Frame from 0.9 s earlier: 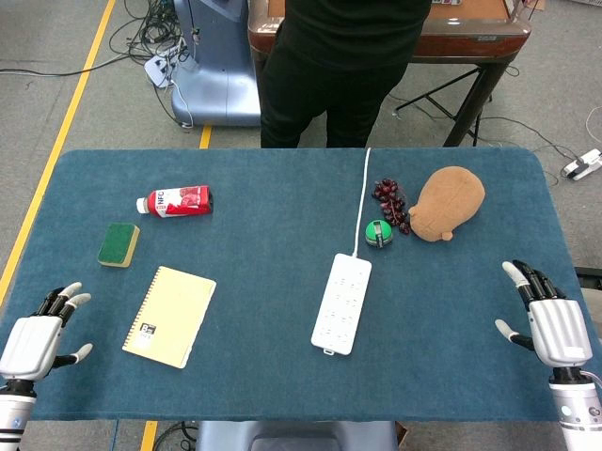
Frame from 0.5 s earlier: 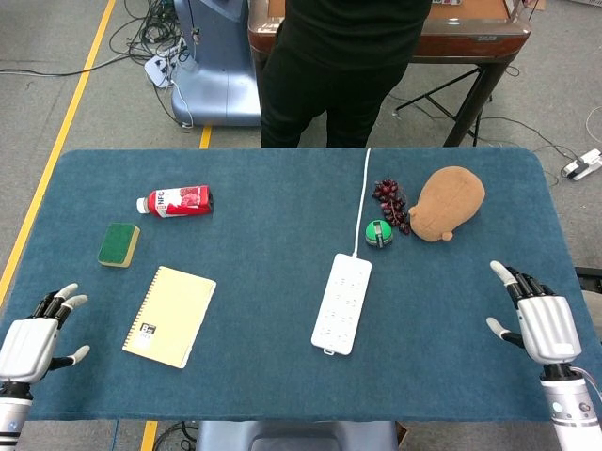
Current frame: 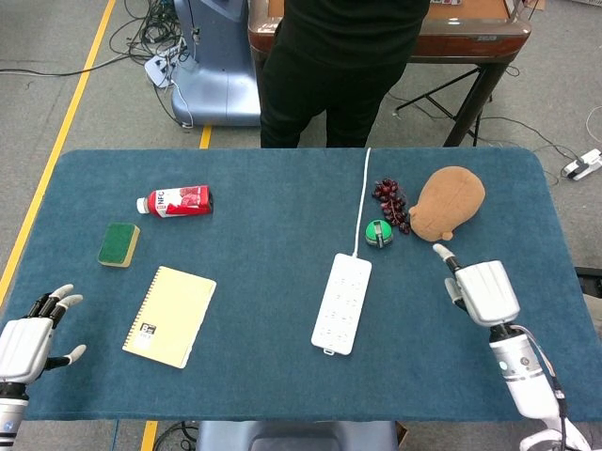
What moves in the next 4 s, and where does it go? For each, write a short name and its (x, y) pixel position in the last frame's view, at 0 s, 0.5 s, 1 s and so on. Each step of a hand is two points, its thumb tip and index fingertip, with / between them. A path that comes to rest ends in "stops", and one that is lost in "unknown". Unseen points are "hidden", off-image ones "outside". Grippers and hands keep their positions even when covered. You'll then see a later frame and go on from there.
left robot hand: (84, 347)/(81, 297) (78, 346)/(74, 296) (73, 345)/(69, 296) (68, 346)/(63, 297) (61, 346)/(55, 297) (57, 347)/(51, 298) (56, 348)/(50, 299) (57, 347)/(52, 299) (70, 348)/(66, 299)
right robot hand: (447, 280)/(435, 246) (407, 288)/(391, 257) (389, 290)/(373, 260) (376, 290)/(361, 263) (368, 290)/(352, 264) (366, 289)/(348, 265) (365, 289)/(347, 265) (369, 287)/(351, 261) (423, 280)/(415, 257)

